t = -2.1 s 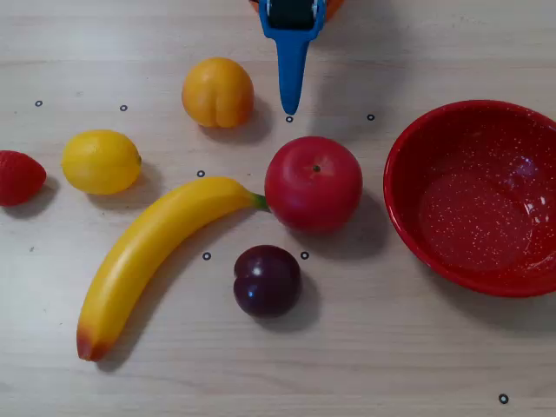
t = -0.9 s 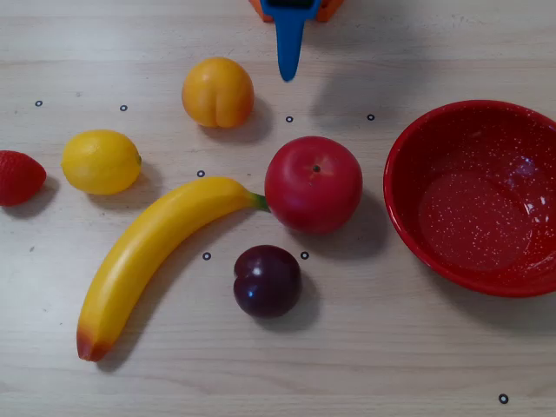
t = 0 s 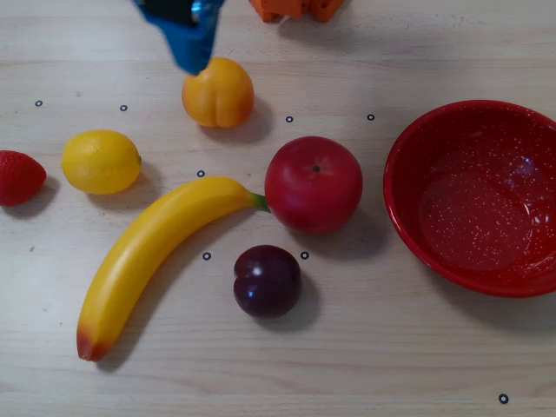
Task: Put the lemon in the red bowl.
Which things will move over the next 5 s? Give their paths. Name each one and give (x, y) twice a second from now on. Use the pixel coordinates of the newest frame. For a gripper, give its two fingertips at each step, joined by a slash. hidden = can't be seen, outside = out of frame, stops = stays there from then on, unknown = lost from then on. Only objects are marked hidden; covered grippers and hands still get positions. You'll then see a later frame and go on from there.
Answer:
blue gripper: (194, 73)/(203, 66) (142, 103)/(154, 90) (60, 156)/(90, 110) (57, 172)/(96, 103) (55, 189)/(101, 95) (68, 200)/(111, 102) (82, 216)/(120, 115) (85, 226)/(121, 125) (84, 235)/(119, 132) (86, 239)/(118, 136) (91, 237)/(118, 136)

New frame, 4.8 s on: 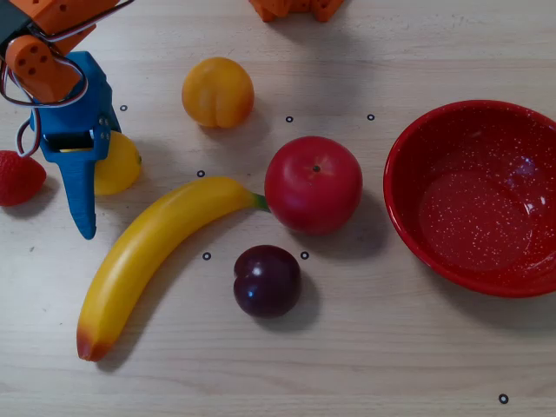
yellow lemon: (101, 162) (101, 162) (101, 158) (101, 155) (114, 145) (174, 106) (235, 68) (317, 77) (414, 118) (512, 159) (521, 184)
blue gripper: (89, 238)/(118, 136) (93, 235)/(118, 136) (98, 225)/(117, 133) (103, 215)/(116, 131) (119, 201)/(126, 125) (178, 169)/(184, 103) (238, 136)/(241, 82) (329, 140)/(313, 92) (443, 168)/(395, 124) (554, 196)/(477, 156) (503, 165)/(456, 140)

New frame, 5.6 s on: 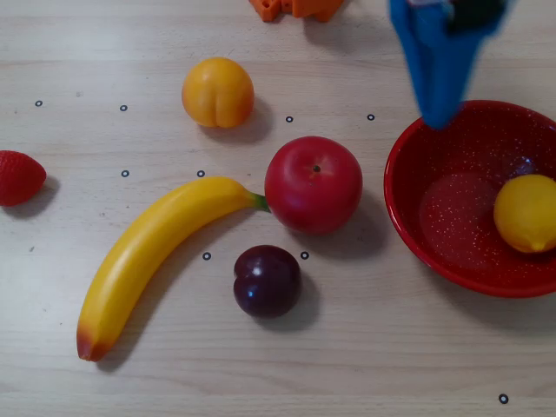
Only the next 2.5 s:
blue gripper: (440, 127)/(432, 121) (309, 76)/(309, 70) (288, 102)/(289, 94) (280, 112)/(281, 104) stops

